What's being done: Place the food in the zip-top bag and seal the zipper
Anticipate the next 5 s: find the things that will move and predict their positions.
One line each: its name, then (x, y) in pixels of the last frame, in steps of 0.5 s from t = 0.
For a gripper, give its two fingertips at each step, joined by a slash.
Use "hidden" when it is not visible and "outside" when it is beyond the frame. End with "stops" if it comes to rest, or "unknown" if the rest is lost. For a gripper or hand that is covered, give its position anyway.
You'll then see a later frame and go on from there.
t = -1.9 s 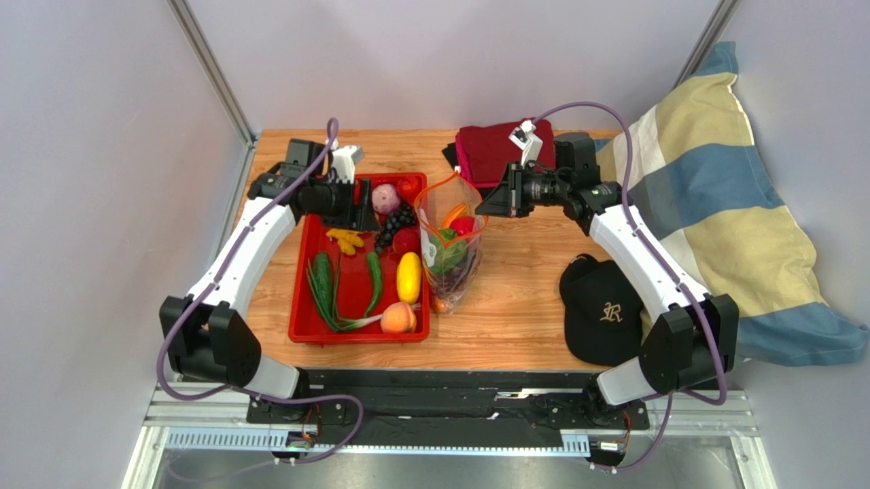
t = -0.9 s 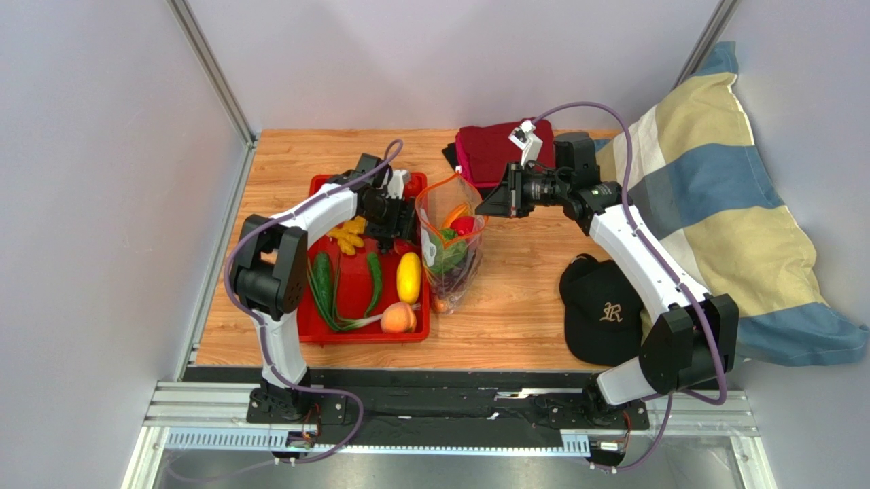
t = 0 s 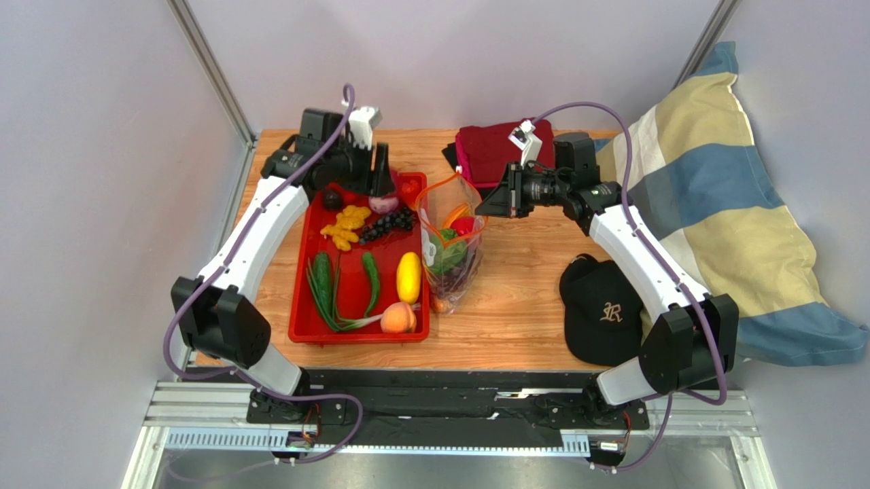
clear zip-top bag with orange zipper: (450, 242) (451, 246) (454, 248) (466, 250) (465, 256) (465, 259) (462, 265) (466, 271) (476, 281) (479, 288) (483, 288)
dark red apple: hidden hidden (445, 215) (460, 220) (461, 224) (460, 225) (458, 230) (464, 241) (480, 257) (482, 267) (484, 269)
green bell pepper: (447, 253) (446, 254) (448, 257) (450, 258) (447, 261) (447, 262) (444, 270) (451, 276) (461, 287) stops
bright red round fruit: (464, 228) (464, 230) (469, 235) (483, 247) (483, 250) (481, 251) (481, 255) (489, 265) (499, 282) (500, 295) (499, 299)
purple grape bunch: (454, 274) (455, 274) (459, 276) (467, 278) (466, 282) (468, 285) (469, 290) (469, 298) (473, 310) (470, 317) (469, 317)
robot's left gripper: (376, 183)/(396, 189) (440, 177)/(458, 189) (428, 185)/(458, 201) (425, 176)/(452, 180) (446, 189)/(470, 189) (457, 200)/(477, 199) (475, 208)/(475, 208) (482, 204)/(482, 204) (510, 234)/(510, 234) (516, 252)/(516, 252) (523, 251)/(524, 255)
robot's right gripper: (476, 211)/(476, 211) (474, 212)/(474, 212) (474, 212)/(474, 212) (477, 221)/(477, 221) (473, 223)/(473, 223) (474, 223)/(474, 223) (469, 228)/(469, 228) (475, 237)/(488, 220) (514, 255)/(523, 235) (506, 264)/(511, 247) (510, 262)/(510, 262)

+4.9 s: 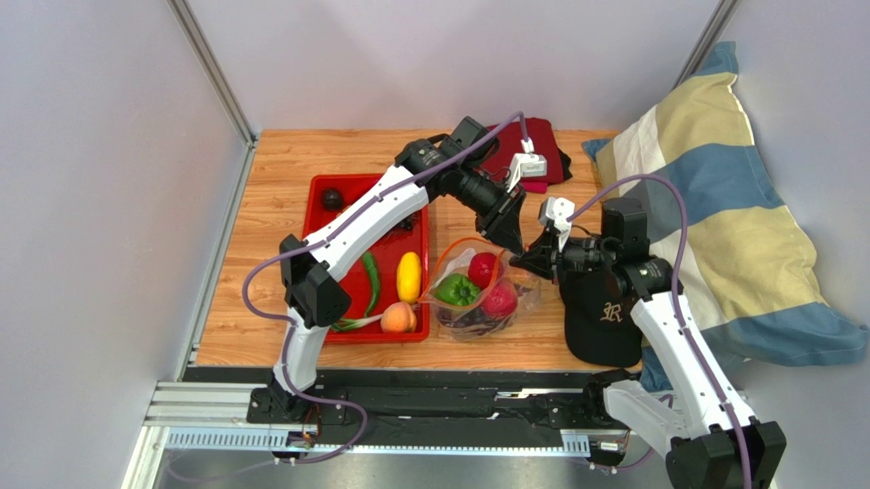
green bell pepper: (457, 289) (455, 291) (456, 293) (461, 298) (460, 296) (459, 295) (459, 296) (459, 292) (460, 289) (463, 282) (466, 268)
purple grape bunch: (469, 316) (470, 319) (470, 319) (471, 320) (471, 320) (470, 319) (470, 320) (472, 320) (474, 319) (475, 314) (475, 295)
robot's left gripper: (523, 252)/(524, 255) (516, 239)/(519, 250) (523, 244)/(525, 257) (524, 254)/(524, 254) (521, 250)/(522, 262) (523, 250)/(524, 259) (522, 257)/(522, 257) (504, 257)/(504, 257) (485, 258)/(485, 258) (446, 254)/(446, 254) (417, 245)/(417, 245)
robot's right gripper: (509, 261)/(509, 261) (512, 267)/(512, 267) (512, 267)/(512, 267) (512, 267)/(512, 267) (511, 267)/(511, 267) (511, 267)/(511, 267) (510, 266)/(510, 266) (511, 266)/(511, 266) (518, 265)/(518, 265) (529, 261)/(529, 261) (540, 257)/(540, 257)

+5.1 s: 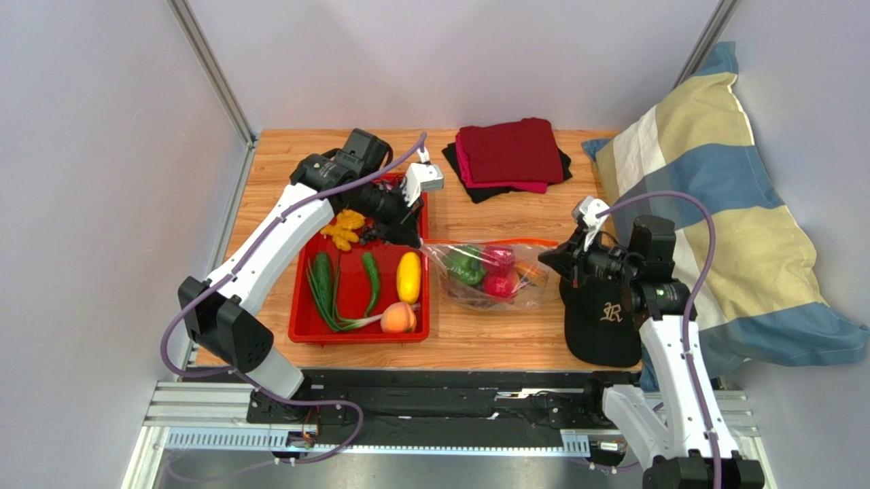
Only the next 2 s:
clear zip-top bag with orange zipper: (492, 272) (493, 251) (497, 255) stops
dark red apple: (499, 259) (508, 234) (514, 235) stops
green bell pepper: (466, 266) (473, 242) (479, 242) stops
bright red round fruit: (500, 281) (504, 266) (513, 260) stops
purple grape bunch: (474, 292) (472, 275) (482, 278) stops
robot's left gripper: (418, 244)/(418, 244) (443, 204)/(443, 204) (448, 225)/(449, 226) (406, 177)/(431, 190) (303, 183)/(334, 185)
robot's right gripper: (540, 256)/(540, 256) (543, 234)/(543, 234) (544, 227)/(545, 227) (543, 198)/(573, 186) (548, 239)/(581, 233)

